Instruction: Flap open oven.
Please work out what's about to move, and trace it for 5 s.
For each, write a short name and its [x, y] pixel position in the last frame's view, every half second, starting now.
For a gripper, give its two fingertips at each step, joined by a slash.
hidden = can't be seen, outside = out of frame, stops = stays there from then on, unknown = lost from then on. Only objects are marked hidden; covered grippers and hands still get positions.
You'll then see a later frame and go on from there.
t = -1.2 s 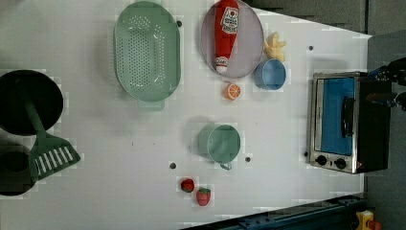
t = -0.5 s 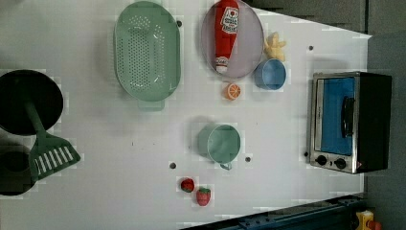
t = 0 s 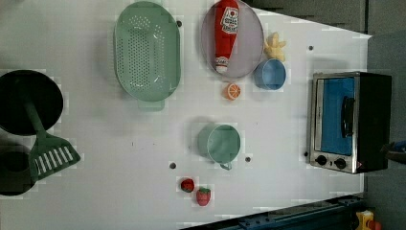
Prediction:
blue oven door with black handle: [336, 116] [336, 116] [336, 116] [336, 116] [336, 116] [336, 116] [336, 116] [335, 116] [326, 116] [317, 116] [309, 115]
robot gripper: [381, 149]/[384, 152] [376, 143]/[379, 147] [373, 134]/[375, 137] [367, 124]/[369, 128] [357, 119]/[359, 122] [350, 118]/[352, 121] [346, 117]/[348, 120] [345, 118]/[346, 121] [328, 117]/[329, 120] [310, 116]/[311, 119] [295, 115]/[296, 118]

